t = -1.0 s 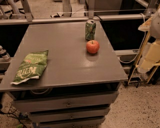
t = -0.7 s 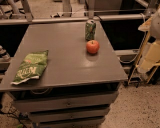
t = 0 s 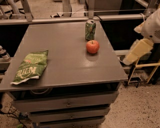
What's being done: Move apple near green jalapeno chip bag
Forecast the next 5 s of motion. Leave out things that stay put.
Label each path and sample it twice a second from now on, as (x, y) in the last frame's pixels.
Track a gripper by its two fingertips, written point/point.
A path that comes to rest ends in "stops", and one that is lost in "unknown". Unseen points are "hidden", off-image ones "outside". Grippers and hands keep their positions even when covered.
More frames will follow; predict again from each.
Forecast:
red apple: (93, 47) (93, 47) (93, 47) (93, 46) (94, 46) (92, 43) (91, 43) (76, 48) (60, 54) (55, 59) (50, 64)
robot gripper: (126, 63)/(135, 30) (105, 54)/(117, 32) (92, 53)/(101, 37) (88, 53)/(95, 39) (88, 50)/(92, 41) (87, 48)/(90, 37) (86, 49)/(90, 38) (73, 56)/(74, 42) (59, 63)/(58, 47) (54, 68)/(52, 51) (49, 73)/(46, 56)

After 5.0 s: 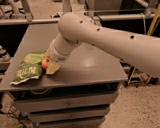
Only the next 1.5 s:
robot gripper: (49, 73)/(46, 56) (48, 74)/(46, 56) (48, 76)/(45, 55) (57, 77)/(52, 45)

